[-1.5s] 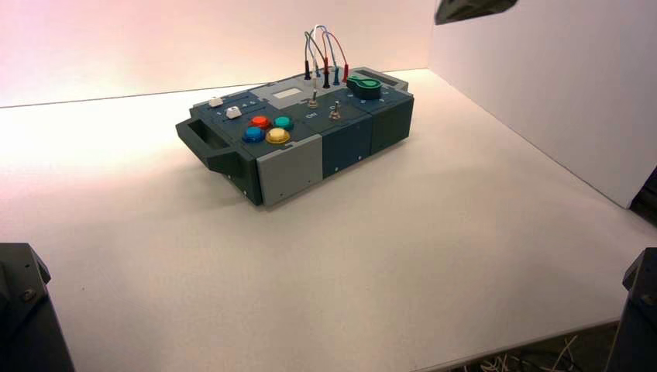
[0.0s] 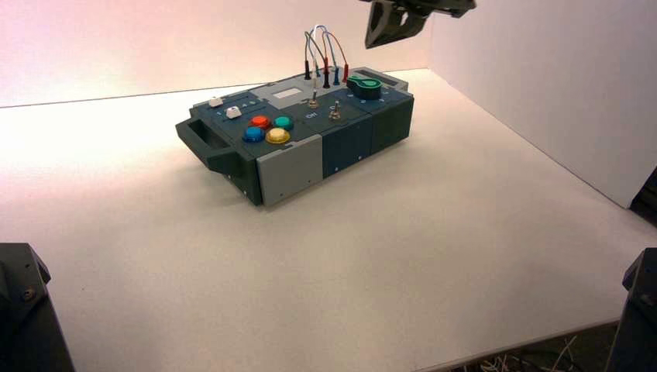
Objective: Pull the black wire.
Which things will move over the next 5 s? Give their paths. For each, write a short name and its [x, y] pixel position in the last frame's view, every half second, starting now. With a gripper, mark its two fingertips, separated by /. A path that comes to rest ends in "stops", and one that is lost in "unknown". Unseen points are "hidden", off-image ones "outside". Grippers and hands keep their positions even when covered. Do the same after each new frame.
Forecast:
robot's right gripper: [376, 41]/[376, 41] [344, 61]/[344, 61] [313, 58]/[337, 60] [313, 61]/[336, 62] [313, 65]/[336, 66] [328, 68]/[330, 68] [326, 66]/[328, 66] [319, 43]/[321, 43] [305, 41]/[335, 42] [303, 28]/[340, 30] [317, 30]/[355, 31]

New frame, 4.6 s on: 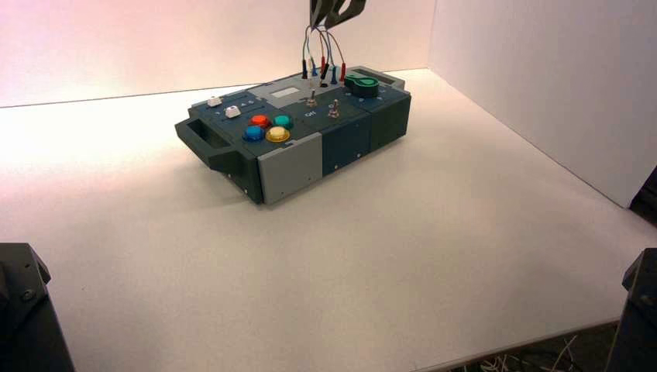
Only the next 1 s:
robot's right gripper: [304, 22]/[342, 24] [320, 30]/[359, 31] [349, 33]/[390, 35]

